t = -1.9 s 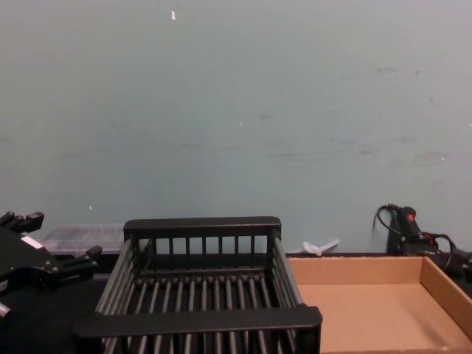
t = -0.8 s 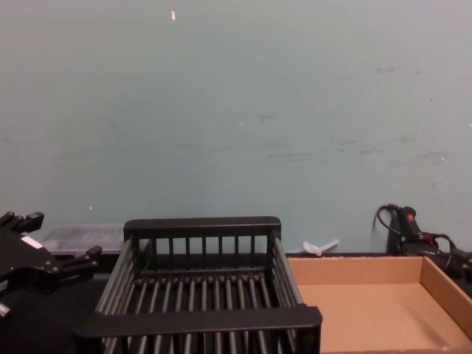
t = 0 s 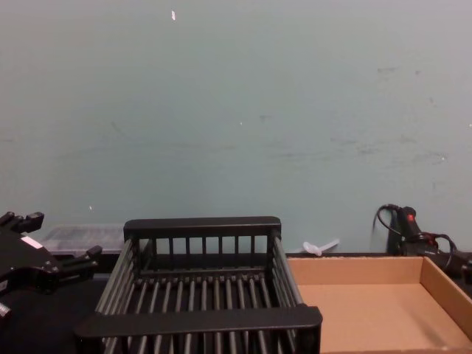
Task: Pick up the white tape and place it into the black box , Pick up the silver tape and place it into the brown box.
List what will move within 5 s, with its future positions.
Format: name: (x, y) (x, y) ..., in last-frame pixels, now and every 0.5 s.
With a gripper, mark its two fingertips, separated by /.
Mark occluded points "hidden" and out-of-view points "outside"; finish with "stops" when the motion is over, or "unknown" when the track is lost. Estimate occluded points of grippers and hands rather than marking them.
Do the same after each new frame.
robot's right gripper: (457, 250)/outside (454, 263)/outside (457, 307)/outside outside outside outside outside outside outside outside outside

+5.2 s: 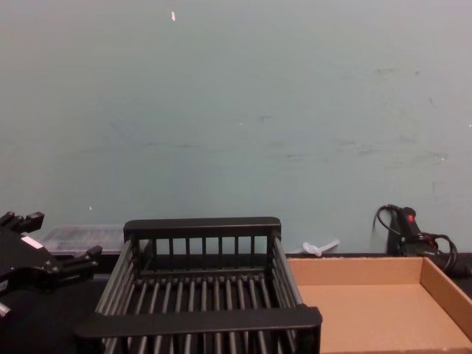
white tape roll: hidden hidden hidden (445, 315) (393, 252) (316, 219) (243, 212) (226, 242) (226, 257) (229, 300) (229, 300)
robot's right gripper: outside outside outside outside (418, 220)/(423, 217) (331, 184)/(336, 181) (265, 187)/(271, 184) (248, 214)/(253, 211) (245, 216)/(253, 211) (233, 221)/(262, 205) (226, 225)/(269, 201)

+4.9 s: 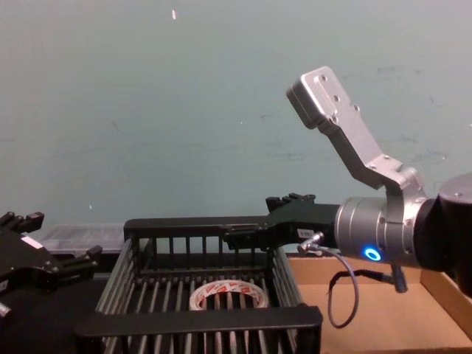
robot's right gripper: (226, 225)/(269, 201) (238, 220)/(282, 197) (296, 205)/(343, 184) (357, 258)/(406, 232) outside/(421, 330) outside outside outside outside outside outside

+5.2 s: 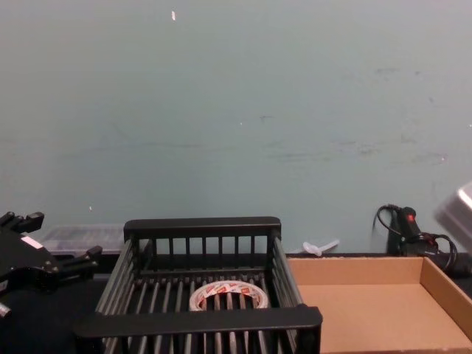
silver tape roll: hidden hidden hidden (374, 265) (361, 269) (355, 284) (358, 302) stops
robot's right gripper: outside (380, 340)/(388, 333) (407, 263)/(416, 259) (379, 241)/(388, 239) (362, 254)/(371, 252) (358, 254)/(373, 250) (346, 256)/(383, 246) (342, 258)/(389, 245) (350, 243)/(398, 230) (376, 229)/(429, 211) (383, 244)/(438, 226)

